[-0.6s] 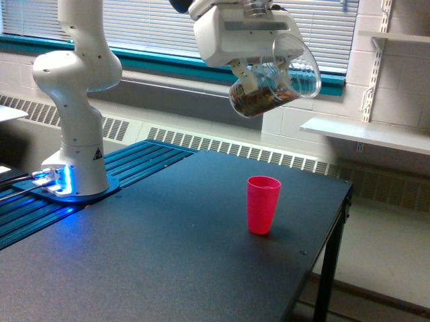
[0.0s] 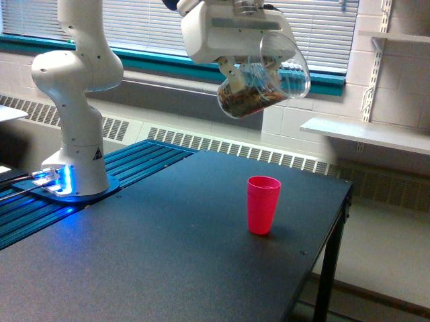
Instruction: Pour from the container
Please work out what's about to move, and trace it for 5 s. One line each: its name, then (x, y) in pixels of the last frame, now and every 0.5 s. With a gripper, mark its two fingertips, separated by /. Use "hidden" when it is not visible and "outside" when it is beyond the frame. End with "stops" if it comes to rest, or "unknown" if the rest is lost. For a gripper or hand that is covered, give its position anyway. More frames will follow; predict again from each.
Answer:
clear plastic container: (264, 76) (270, 94) (277, 111) (264, 106) (252, 117) (248, 130) (247, 136) (248, 142) (248, 145) (242, 152) (238, 155)
brown almonds: (247, 101) (255, 114) (262, 126) (250, 120) (239, 129) (235, 140) (236, 144) (236, 149) (237, 151) (231, 158) (229, 161)
white robot gripper: (239, 91)/(275, 87) (249, 105)/(279, 101) (260, 119)/(284, 115) (249, 112)/(270, 111) (238, 122)/(258, 121) (234, 135)/(252, 133) (235, 141)/(252, 138) (236, 146)/(252, 143) (236, 149)/(252, 147) (230, 155)/(246, 152) (226, 158)/(242, 155)

